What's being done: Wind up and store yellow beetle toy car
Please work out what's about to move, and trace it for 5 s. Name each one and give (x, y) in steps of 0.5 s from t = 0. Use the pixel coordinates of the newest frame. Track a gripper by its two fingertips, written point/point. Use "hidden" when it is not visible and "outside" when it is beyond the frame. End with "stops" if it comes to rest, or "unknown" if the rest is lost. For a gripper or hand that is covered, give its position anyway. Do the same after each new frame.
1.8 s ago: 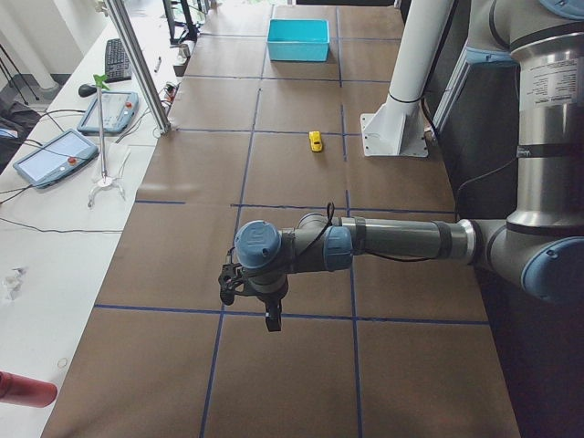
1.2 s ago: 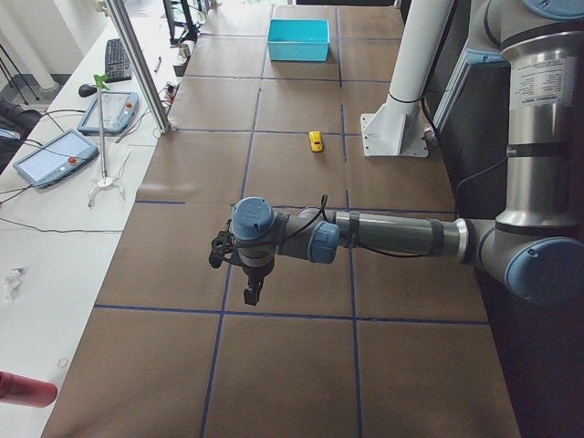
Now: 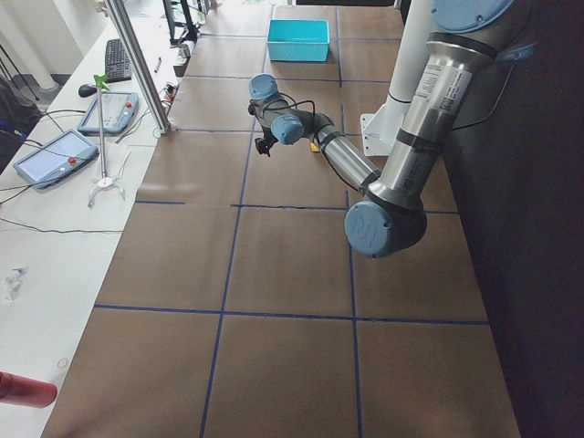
yellow beetle toy car: (316, 141) (316, 141) (316, 141) (316, 141) (316, 141) (316, 141) (316, 141) (315, 140) (311, 138) (301, 133) (291, 128)
robot's left gripper: (269, 157)/(290, 145) (284, 126)/(304, 118) (286, 108)/(305, 101) (296, 107)/(316, 106) (299, 125)/(319, 125) (300, 133)/(320, 132) (303, 135)/(322, 133) (307, 137)/(321, 136) (303, 134)/(313, 133) (289, 122)/(300, 122) (283, 120)/(294, 120)

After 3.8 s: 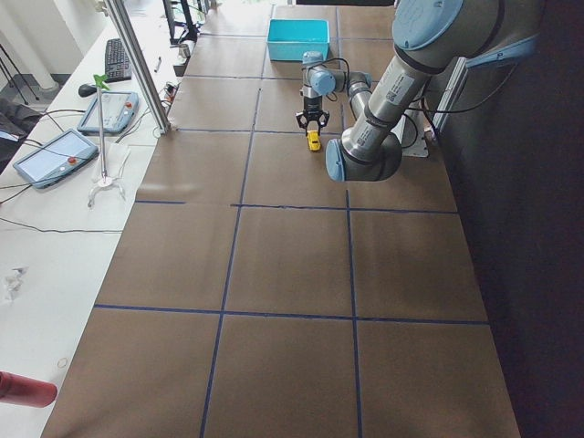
yellow beetle toy car: (314, 140) (304, 134) (294, 129) (287, 126) (287, 127) (287, 128) (288, 130) (289, 134) (289, 139) (289, 144) (289, 144)
robot's left gripper: (307, 136)/(318, 135) (292, 126)/(303, 126) (285, 120)/(295, 119) (282, 119)/(292, 120) (282, 119)/(293, 120) (282, 121)/(293, 122) (284, 125)/(294, 125) (285, 129)/(296, 129) (285, 134)/(296, 135) (284, 139)/(295, 139) (286, 144)/(297, 144)

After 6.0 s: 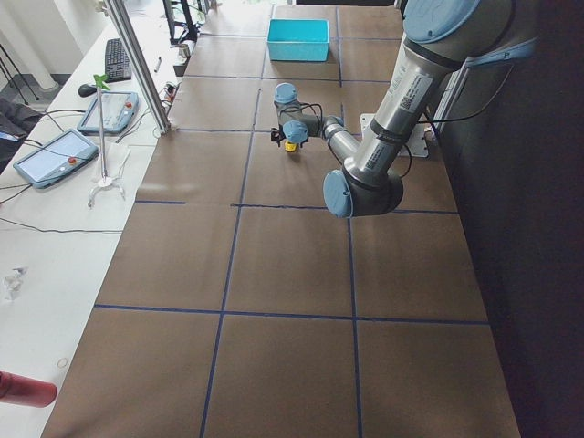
yellow beetle toy car: (290, 141) (291, 113) (292, 85) (293, 66) stops
robot's left gripper: (281, 146)/(300, 146) (281, 146)/(301, 148) (281, 149)/(301, 150) (278, 152)/(298, 153) (262, 155)/(283, 154) (244, 154)/(266, 151) (228, 172)/(251, 167) (211, 215)/(235, 203) (210, 286)/(232, 264) (215, 328)/(225, 295) (232, 333)/(231, 298)
robot's right gripper: outside outside outside outside outside outside outside (297, 13)/(288, 6) (302, 40)/(288, 35) (308, 48)/(291, 44) (306, 54)/(289, 52)

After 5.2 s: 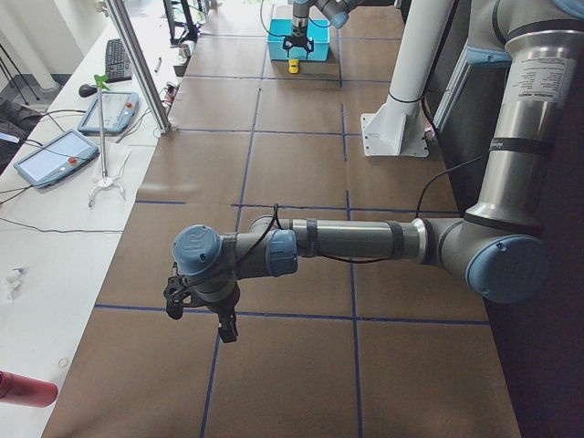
yellow beetle toy car: (293, 66) (293, 66) (293, 66) (293, 66) (292, 65) (291, 65) (293, 70) (296, 78) (301, 90) (311, 108) (316, 123)
robot's right gripper: (304, 56)/(287, 55) (301, 58)/(285, 58) (301, 59)/(285, 59) (300, 60)/(284, 60) (298, 62)/(282, 62) (293, 64)/(285, 64) (293, 59)/(285, 59) (298, 69)/(289, 69) (307, 92)/(297, 93) (319, 114)/(309, 116) (321, 122)/(312, 123)

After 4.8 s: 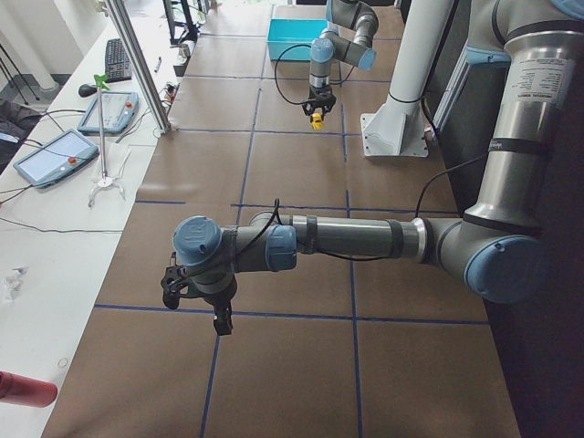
yellow beetle toy car: (317, 120) (314, 128) (312, 136) stops
robot's right gripper: (321, 120)/(312, 122) (320, 126)/(311, 127) (317, 135)/(307, 136) (318, 137)/(307, 138) (323, 135)/(303, 136) (318, 122)/(298, 123) (296, 76)/(277, 73) (284, 30)/(270, 23) (288, 5)/outside outside outside

